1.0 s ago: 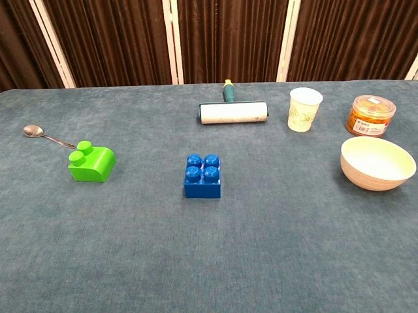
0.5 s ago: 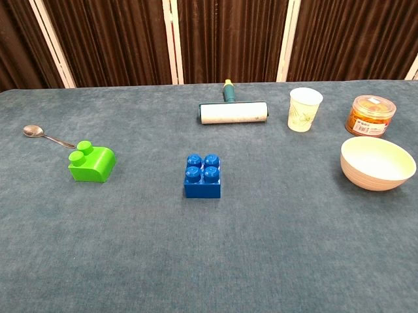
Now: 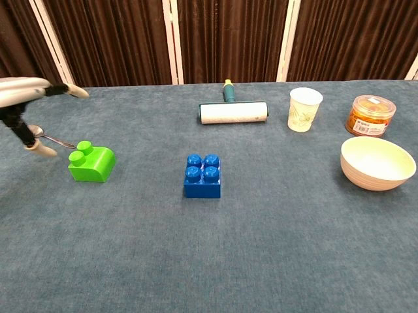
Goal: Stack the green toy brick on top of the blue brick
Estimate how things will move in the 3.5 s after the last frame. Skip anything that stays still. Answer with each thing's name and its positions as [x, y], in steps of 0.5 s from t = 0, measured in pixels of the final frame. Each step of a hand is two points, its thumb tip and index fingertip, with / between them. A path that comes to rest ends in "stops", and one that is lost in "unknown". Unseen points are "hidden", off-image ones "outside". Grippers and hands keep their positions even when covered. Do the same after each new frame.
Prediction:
green toy brick: [92, 163] [92, 163] [92, 164] [104, 161] [150, 137] [198, 150] [198, 155] [199, 160]
five-fingered robot hand: [56, 154]/[88, 95] [63, 171]/[97, 132] [79, 176]/[105, 142] [100, 172]/[118, 142] [148, 149]/[164, 116] [199, 163]/[210, 130] [200, 167]/[211, 136] [199, 172]/[211, 142]

